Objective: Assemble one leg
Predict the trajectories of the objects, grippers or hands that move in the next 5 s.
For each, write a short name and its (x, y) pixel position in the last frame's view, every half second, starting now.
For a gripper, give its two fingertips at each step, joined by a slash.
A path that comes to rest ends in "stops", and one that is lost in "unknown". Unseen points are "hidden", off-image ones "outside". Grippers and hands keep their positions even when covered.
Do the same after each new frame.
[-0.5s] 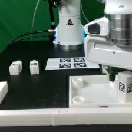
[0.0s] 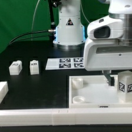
gripper: (115, 86)/outside (115, 88)/outside (122, 87)/outside (121, 86)/outside (120, 85)/outside (120, 84)/(130, 89) (121, 84)/(129, 89) (115, 82)/outside (115, 85)/outside (116, 89)/outside (119, 88)/outside

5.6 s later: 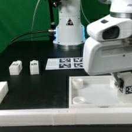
white table leg: (126, 88) (127, 89) (127, 89) (127, 89) (128, 89) (128, 89) (128, 89) (128, 89) (128, 89) (126, 89) (117, 89)
white square tabletop: (100, 93) (100, 94) (100, 94) (101, 94) (100, 94) (100, 94) (100, 94) (100, 94) (100, 94) (99, 94) (94, 92)
gripper: (122, 87)/outside (121, 85)/outside (121, 84)/(131, 88) (124, 83)/(129, 89) (123, 81)/(131, 91) (116, 82)/outside (114, 84)/outside (114, 87)/outside (121, 87)/outside (121, 86)/outside (113, 85)/(126, 88)

